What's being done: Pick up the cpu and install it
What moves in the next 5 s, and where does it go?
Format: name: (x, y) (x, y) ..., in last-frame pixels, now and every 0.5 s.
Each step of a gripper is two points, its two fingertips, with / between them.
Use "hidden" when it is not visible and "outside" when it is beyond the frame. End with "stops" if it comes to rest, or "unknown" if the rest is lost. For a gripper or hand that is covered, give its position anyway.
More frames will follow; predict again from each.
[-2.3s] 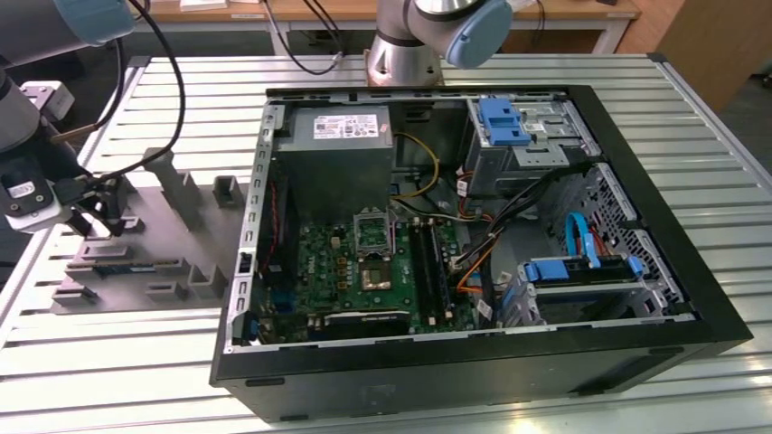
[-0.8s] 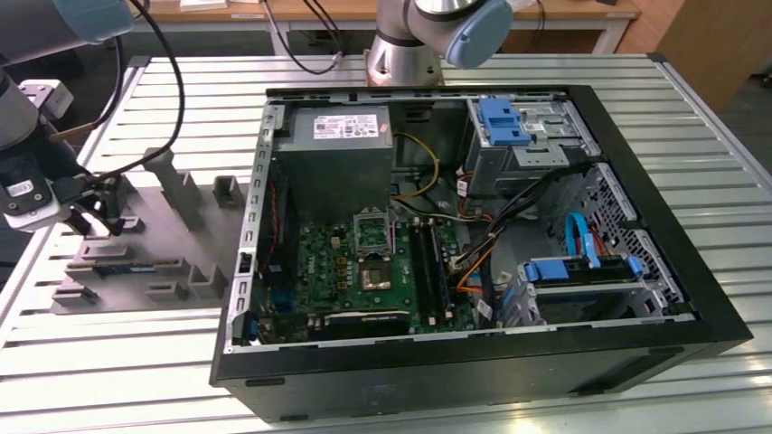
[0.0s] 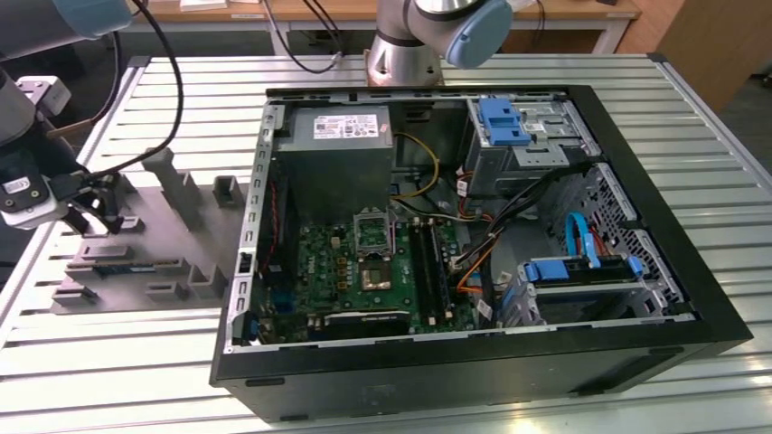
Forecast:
square CPU chip: (98, 235) (96, 234) (95, 232) (93, 231) (91, 230) (89, 228) (88, 227) (87, 225) stops
gripper: (118, 233)/(89, 234) (117, 232)/(88, 233) (116, 231)/(87, 232) (115, 229)/(85, 231) (113, 228)/(84, 229) (111, 226)/(82, 227) (110, 224)/(80, 225) (109, 223)/(79, 224) stops

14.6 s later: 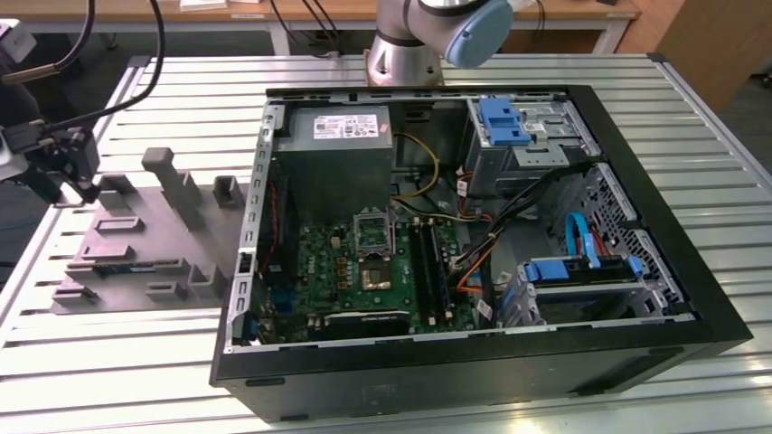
gripper: (94, 203)/(62, 204) (92, 202)/(60, 203) (91, 200)/(59, 201) (90, 199)/(57, 200) (88, 197)/(56, 198) (87, 196)/(55, 197) stops

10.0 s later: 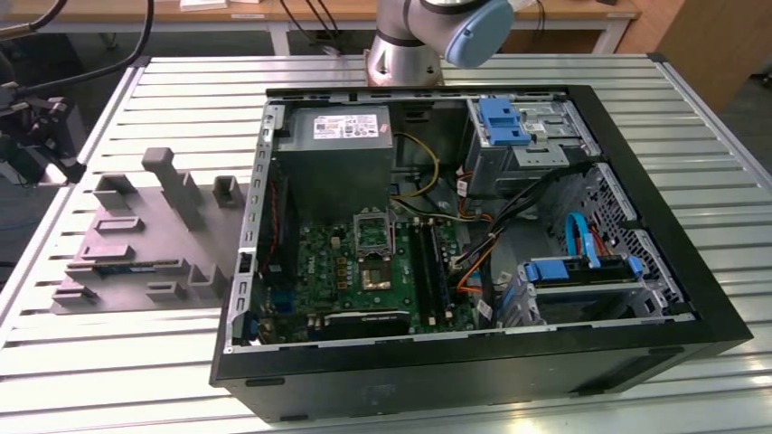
square CPU chip: (53, 184) (43, 177) (36, 169) (29, 161) (24, 155) (19, 151) stops
gripper: (78, 182)/(44, 183) (70, 173)/(35, 174) (63, 165)/(27, 166) (58, 158)/(21, 159) (52, 152)/(15, 153) (49, 149)/(12, 150) (49, 149)/(12, 150) (49, 149)/(12, 150) (51, 148)/(14, 150) (53, 148)/(15, 150) (49, 144)/(11, 145)

